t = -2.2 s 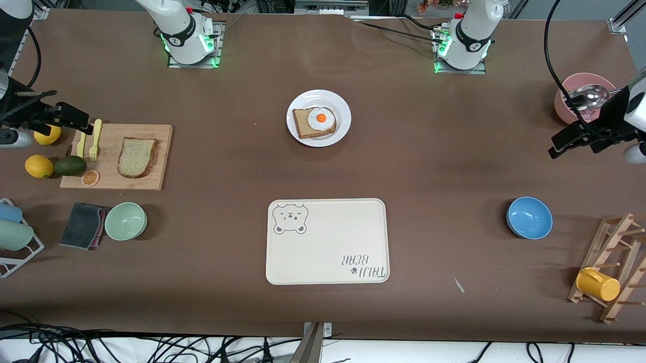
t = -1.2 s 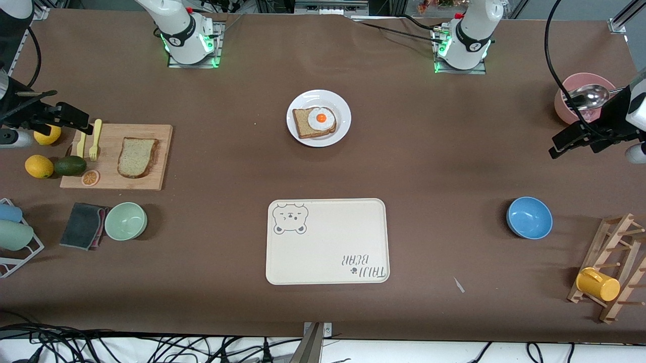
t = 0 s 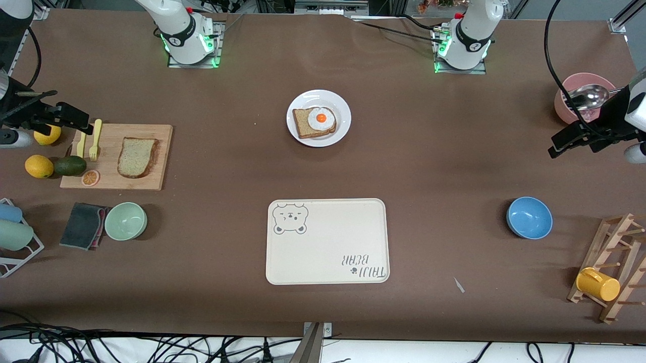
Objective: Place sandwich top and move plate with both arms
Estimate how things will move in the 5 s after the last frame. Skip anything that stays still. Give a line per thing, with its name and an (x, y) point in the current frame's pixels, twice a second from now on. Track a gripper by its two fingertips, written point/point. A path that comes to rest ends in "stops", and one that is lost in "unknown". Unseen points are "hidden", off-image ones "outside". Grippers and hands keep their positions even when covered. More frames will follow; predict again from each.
robot's right gripper: (51, 131)/(90, 131) (51, 132)/(90, 131) (53, 133)/(92, 133) (65, 135)/(102, 134) (94, 146)/(127, 145) (119, 154)/(149, 155) (130, 159)/(156, 160) (136, 159)/(154, 160) (141, 159)/(150, 159) (145, 159)/(148, 159) (143, 158)/(144, 158)

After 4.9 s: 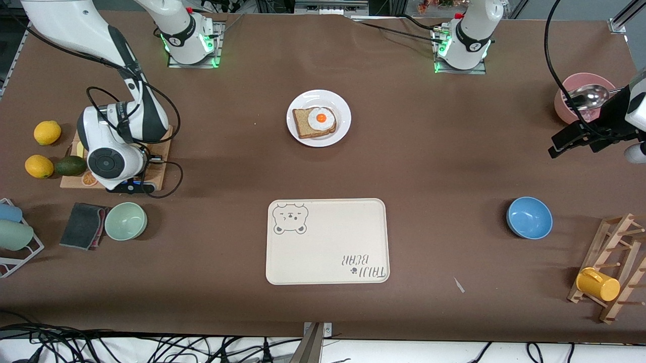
robot's left gripper: (552, 154)/(590, 149) (552, 154)/(590, 149) (551, 154)/(590, 149) (552, 154)/(590, 149) (552, 154)/(590, 149) (553, 154)/(591, 149) (553, 154)/(591, 149) (553, 154)/(591, 149) (553, 154)/(591, 149) (550, 152)/(588, 147) (537, 148)/(574, 143)
robot's right gripper: (143, 158)/(145, 158) (143, 158)/(144, 158) (194, 151)/(196, 151) (246, 132)/(247, 133) (289, 113)/(290, 113) (317, 109)/(318, 110) (323, 117)/(324, 118) (317, 116)/(333, 128) (289, 130)/(313, 145) (222, 154)/(254, 161) (160, 171)/(195, 170)

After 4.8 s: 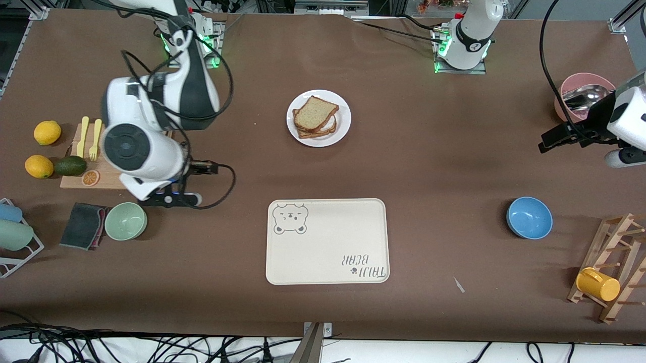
robot's left gripper: (541, 148)/(578, 144) (525, 147)/(561, 143) (508, 154)/(542, 150) (476, 162)/(506, 158) (442, 164)/(465, 159) (415, 157)/(433, 157) (396, 151)/(408, 155) (374, 143)/(386, 150) (358, 134)/(370, 141) (339, 122)/(354, 128) (341, 124)/(355, 129)
robot's right gripper: (172, 169)/(207, 170) (117, 168)/(153, 166) (76, 158)/(115, 154) (59, 149)/(99, 145) (48, 129)/(88, 127) (52, 129)/(92, 126) (58, 129)/(98, 124) (54, 122)/(93, 120) stops

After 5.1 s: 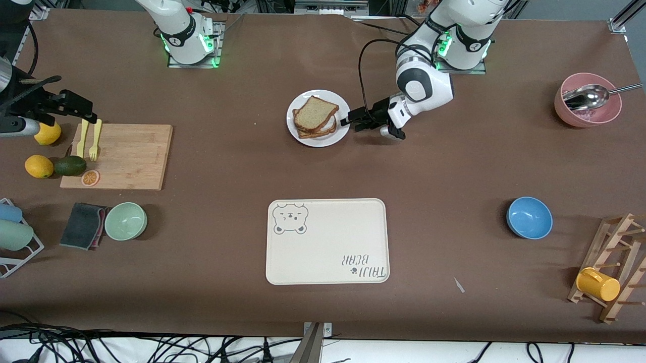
plain bread slice: (316, 114) (316, 114) (316, 114) (315, 115) (316, 121) (314, 124) (314, 130) (312, 139) (309, 165) (314, 204) (316, 224)
white round plate: (319, 118) (319, 118) (319, 118) (317, 118) (315, 119) (315, 121) (316, 128) (313, 138) (310, 163) (315, 200) (316, 219)
bread slice with fried egg: (315, 122) (315, 122) (315, 122) (313, 123) (311, 126) (311, 129) (311, 135) (308, 145) (306, 171) (310, 209) (313, 228)
robot's left gripper: (341, 124)/(354, 129) (340, 124)/(351, 129) (339, 125)/(346, 129) (340, 127)/(344, 129) (340, 127)/(341, 127) (340, 129)/(341, 129) (342, 136)/(343, 136) (339, 143)/(339, 143) (339, 168)/(340, 169) (344, 202)/(344, 203) (347, 226)/(348, 226)

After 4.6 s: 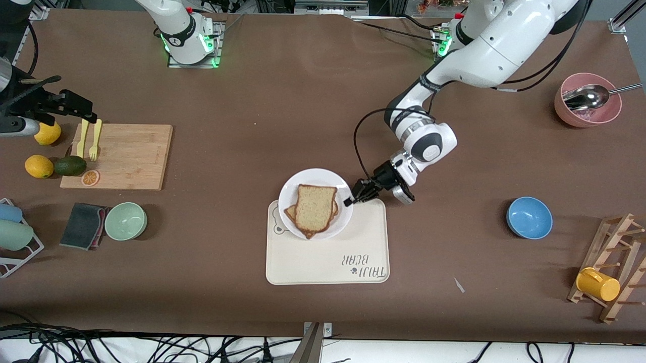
plain bread slice: (315, 209) (316, 226) (317, 238) stops
white round plate: (316, 204) (317, 221) (317, 233) stops
bread slice with fried egg: (311, 213) (313, 230) (314, 242) stops
robot's left gripper: (345, 206)/(345, 206) (347, 227)/(348, 227) (346, 232)/(346, 232) (347, 235)/(353, 237) (355, 240)/(366, 240) (361, 246)/(373, 244) (375, 255)/(386, 251) (396, 258)/(410, 252) (431, 250)/(449, 244) (481, 231)/(507, 224) (529, 201)/(564, 194)

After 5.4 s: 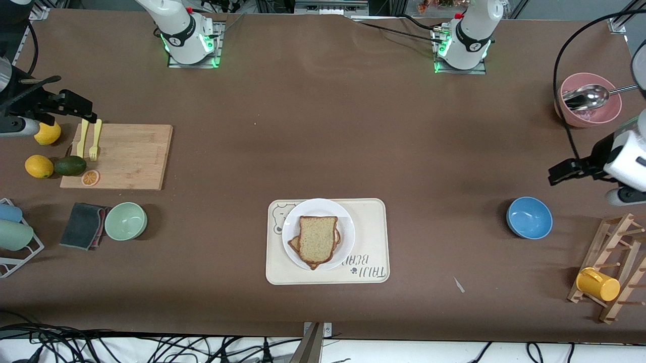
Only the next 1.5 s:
robot's left gripper: (552, 180)/(592, 176) (559, 149)/(602, 146) (559, 137)/(600, 136) (559, 131)/(598, 131)

